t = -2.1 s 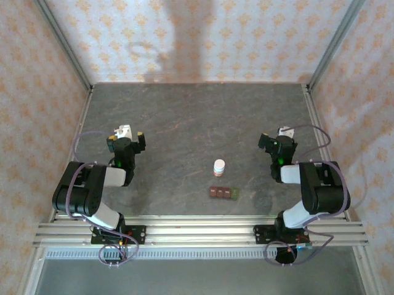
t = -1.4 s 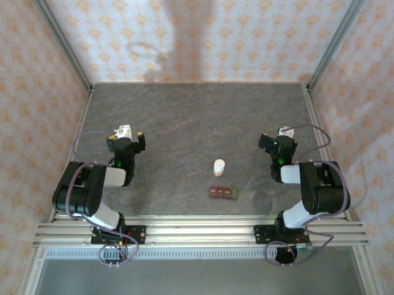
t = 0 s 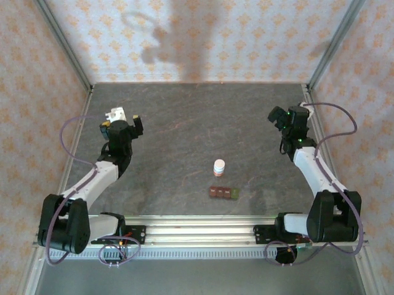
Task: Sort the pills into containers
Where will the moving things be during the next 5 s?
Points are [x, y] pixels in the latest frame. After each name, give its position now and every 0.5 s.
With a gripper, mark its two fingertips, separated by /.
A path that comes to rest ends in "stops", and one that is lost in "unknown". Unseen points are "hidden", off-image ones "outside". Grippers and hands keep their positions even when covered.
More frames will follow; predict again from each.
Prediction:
brown and green pill organizer: [223, 193] [223, 193] [223, 193] [223, 193] [222, 192] hidden hidden [174, 177] stops
robot's left gripper: [110, 122]/[133, 117] [128, 125]/[152, 121] [137, 144]/[160, 140] [135, 149]/[157, 146] [135, 151]/[158, 147] [135, 151]/[158, 148] [124, 154]/[146, 145] [119, 150]/[141, 141] [122, 150]/[144, 141] [124, 150]/[145, 141] [126, 151]/[147, 142]
robot's right gripper: [278, 112]/[296, 124] [248, 140]/[267, 148] [238, 174]/[257, 181] [228, 184]/[247, 190] [221, 189]/[240, 194] [189, 186]/[208, 190] [163, 176]/[183, 176] [176, 174]/[192, 164] [176, 182]/[188, 171] [175, 184]/[186, 173] [175, 181]/[185, 171]

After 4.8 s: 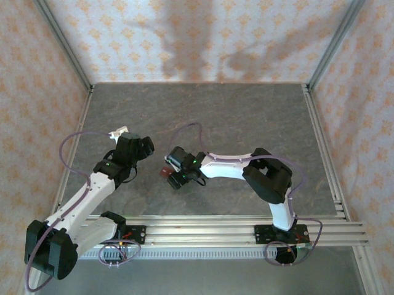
brown and green pill organizer: [174, 176] [175, 173] [181, 173] [182, 167] [182, 160] [183, 156] stops
robot's left gripper: [125, 150]/[146, 141] [126, 151]/[146, 142] [132, 153]/[150, 142] [151, 147]/[164, 135] [166, 147]/[176, 135] [170, 146]/[178, 135] [171, 147]/[179, 135] [171, 147]/[179, 136] [172, 146]/[180, 135] [174, 141]/[178, 129] [166, 141]/[171, 129]
robot's right gripper: [174, 181]/[185, 171] [176, 179]/[184, 172] [181, 178]/[187, 172] [184, 163]/[191, 158] [181, 162]/[189, 158] [180, 161]/[188, 158] stops

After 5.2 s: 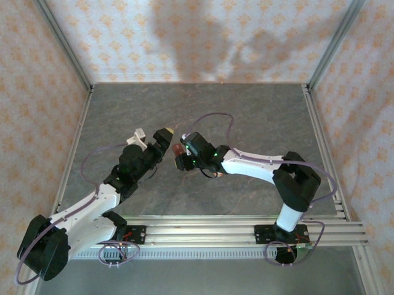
robot's left gripper: [166, 144]/[172, 131] [167, 147]/[173, 134] [168, 145]/[174, 132] [169, 146]/[175, 133] [171, 147]/[178, 134] [170, 147]/[177, 134] [168, 149]/[176, 136] [169, 149]/[177, 136] [171, 149]/[179, 136] [172, 148]/[181, 135] [174, 143]/[181, 130]

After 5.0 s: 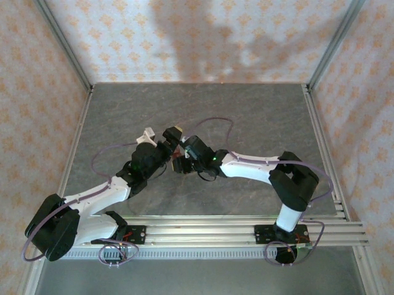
brown and green pill organizer: [179, 159] [180, 162] [182, 165] [183, 165] [184, 165] [186, 163] [186, 162] [186, 162] [185, 163] [182, 165] [181, 165]
robot's left gripper: [174, 143]/[181, 130] [160, 143]/[167, 129] [145, 155]/[157, 141] [145, 159]/[158, 146] [148, 158]/[161, 145] [149, 157]/[163, 144] [148, 158]/[164, 146] [148, 158]/[164, 146] [147, 158]/[163, 146] [147, 158]/[162, 146] [141, 153]/[155, 140]
robot's right gripper: [175, 165]/[182, 163] [178, 167]/[185, 165] [181, 172]/[188, 168] [177, 174]/[188, 167] [187, 175]/[199, 166] [197, 156]/[210, 150] [195, 152]/[209, 147] [187, 157]/[202, 153] [184, 163]/[199, 161] [177, 169]/[192, 168] [172, 172]/[187, 170]

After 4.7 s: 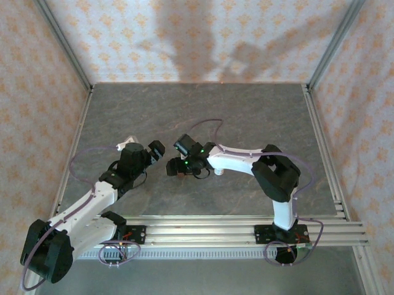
robot's left gripper: [145, 158]/[160, 145] [142, 153]/[156, 140] [142, 153]/[157, 140] [142, 155]/[156, 142] [143, 155]/[157, 142] [145, 151]/[162, 142] [150, 156]/[172, 155] [148, 156]/[170, 155] [150, 158]/[172, 158] [154, 162]/[176, 166] [160, 164]/[181, 171]
robot's right gripper: [170, 172]/[185, 171] [176, 163]/[191, 161] [176, 149]/[192, 145] [179, 152]/[195, 148] [186, 156]/[202, 151] [189, 150]/[205, 144] [189, 158]/[205, 152] [189, 161]/[204, 155] stops

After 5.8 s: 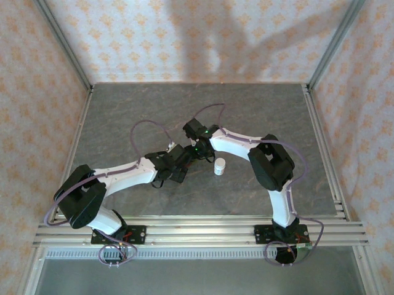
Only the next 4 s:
robot's left gripper: [159, 163]/[179, 171] [156, 160]/[176, 167] [149, 157]/[170, 162] [150, 159]/[171, 161] [151, 148]/[173, 150] [148, 153]/[170, 151] [161, 167]/[181, 164] [169, 171]/[188, 167] [173, 169]/[192, 166]
robot's right gripper: [188, 159]/[203, 155] [188, 159]/[203, 155] [188, 159]/[203, 155] [188, 160]/[202, 155] [184, 148]/[200, 143] [198, 140]/[220, 135] [217, 146]/[240, 143] [221, 154]/[244, 154] [221, 158]/[244, 158]

